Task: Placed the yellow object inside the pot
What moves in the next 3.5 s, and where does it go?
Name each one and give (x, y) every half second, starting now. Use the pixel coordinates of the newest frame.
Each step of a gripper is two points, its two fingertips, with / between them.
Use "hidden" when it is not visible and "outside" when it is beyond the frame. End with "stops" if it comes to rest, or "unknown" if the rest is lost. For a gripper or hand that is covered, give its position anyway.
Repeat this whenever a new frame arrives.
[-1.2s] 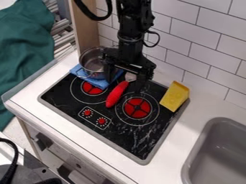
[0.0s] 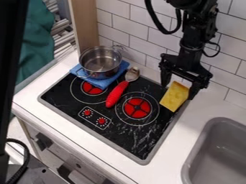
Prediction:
yellow cheese wedge: (175, 96) (170, 95) (165, 93) (160, 85) (127, 55) (103, 45) (101, 53) (101, 61)
black robot gripper: (164, 86)/(190, 99) (159, 87)/(184, 98) (155, 88)/(177, 97) (150, 82)/(171, 90) (117, 53)/(138, 60) (94, 44)/(114, 49) (89, 45)/(111, 50) (86, 45)/(111, 51)

